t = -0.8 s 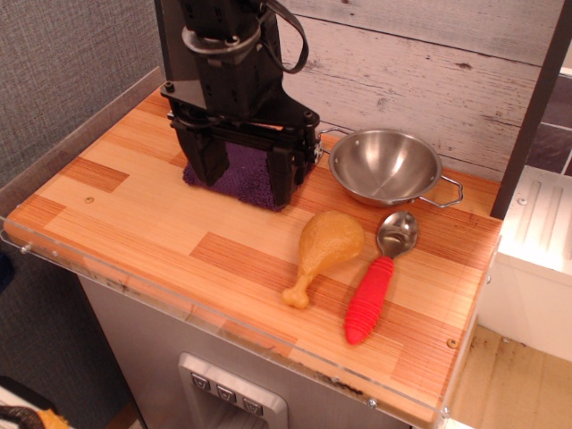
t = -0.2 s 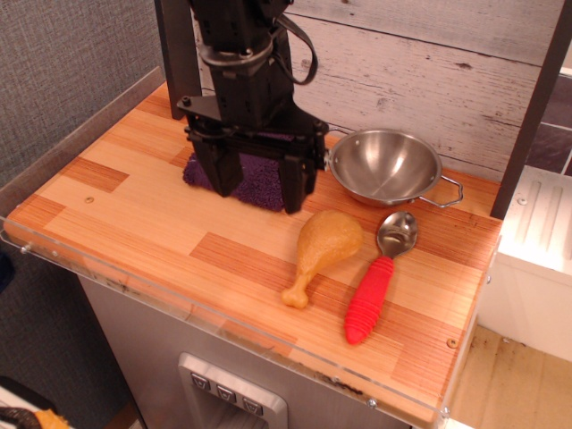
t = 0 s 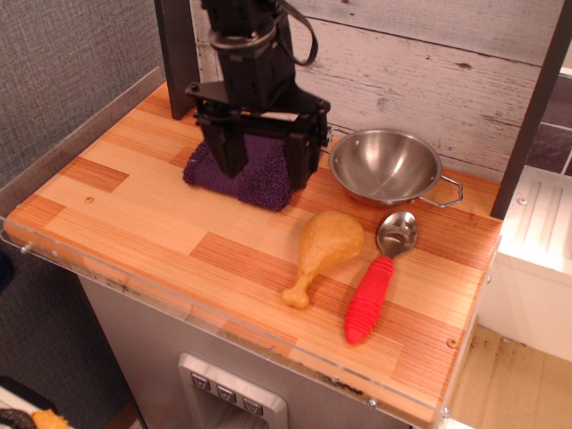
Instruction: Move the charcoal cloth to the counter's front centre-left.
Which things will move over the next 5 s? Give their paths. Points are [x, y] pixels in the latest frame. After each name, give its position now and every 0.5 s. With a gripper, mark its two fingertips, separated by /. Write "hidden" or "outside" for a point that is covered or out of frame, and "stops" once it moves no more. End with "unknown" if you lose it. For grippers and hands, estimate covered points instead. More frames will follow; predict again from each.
dark purple cloth: [251, 164] [251, 164] [252, 165] [252, 165] [253, 166] [254, 167] [248, 177] [219, 208] [180, 241] stops
black robot gripper: [234, 175]/[299, 189] [233, 152]/[292, 164] [232, 140]/[286, 152] [231, 146]/[281, 160] [230, 152]/[275, 168] [230, 156]/[272, 173] [224, 165]/[265, 185] [194, 196]/[235, 219] [153, 232]/[196, 257] [141, 219]/[188, 242] [135, 188]/[188, 207]

